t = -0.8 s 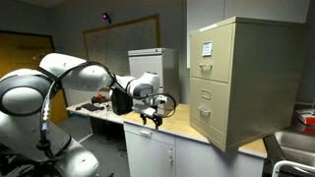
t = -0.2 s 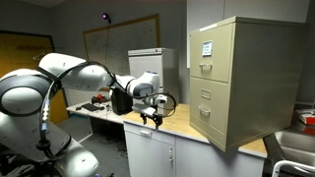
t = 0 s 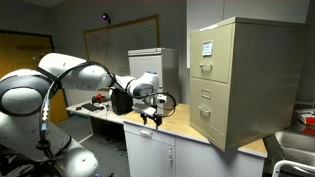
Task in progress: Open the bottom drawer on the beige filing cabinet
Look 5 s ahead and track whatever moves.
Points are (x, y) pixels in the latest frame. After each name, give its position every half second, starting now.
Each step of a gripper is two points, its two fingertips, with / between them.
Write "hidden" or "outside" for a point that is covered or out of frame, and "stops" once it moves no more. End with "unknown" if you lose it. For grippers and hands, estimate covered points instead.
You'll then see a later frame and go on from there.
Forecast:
beige filing cabinet drawer: (208, 104) (208, 104) (208, 104) (208, 104) (208, 104) (208, 104) (208, 104) (208, 104) (207, 105) (205, 105) (201, 108)
gripper: (157, 129)/(146, 124) (160, 125)/(150, 120) (173, 117)/(166, 108) (191, 112)/(187, 102) (204, 115)/(200, 104) (205, 122)/(202, 110) (204, 118)/(203, 112) (204, 115)/(203, 113) (205, 115)/(204, 113) (202, 116)/(200, 114) (193, 118)/(192, 116)

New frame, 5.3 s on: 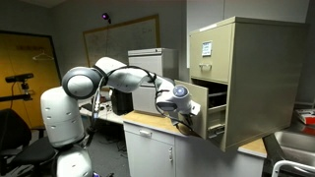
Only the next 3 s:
beige filing cabinet drawer: (199, 109) (194, 111) (190, 113) stops
gripper: (188, 120)/(187, 118) (177, 122)/(176, 120) (166, 125)/(166, 122) (165, 129)/(162, 121) (167, 132)/(163, 120) (168, 131)/(162, 119) (166, 115)/(159, 105)

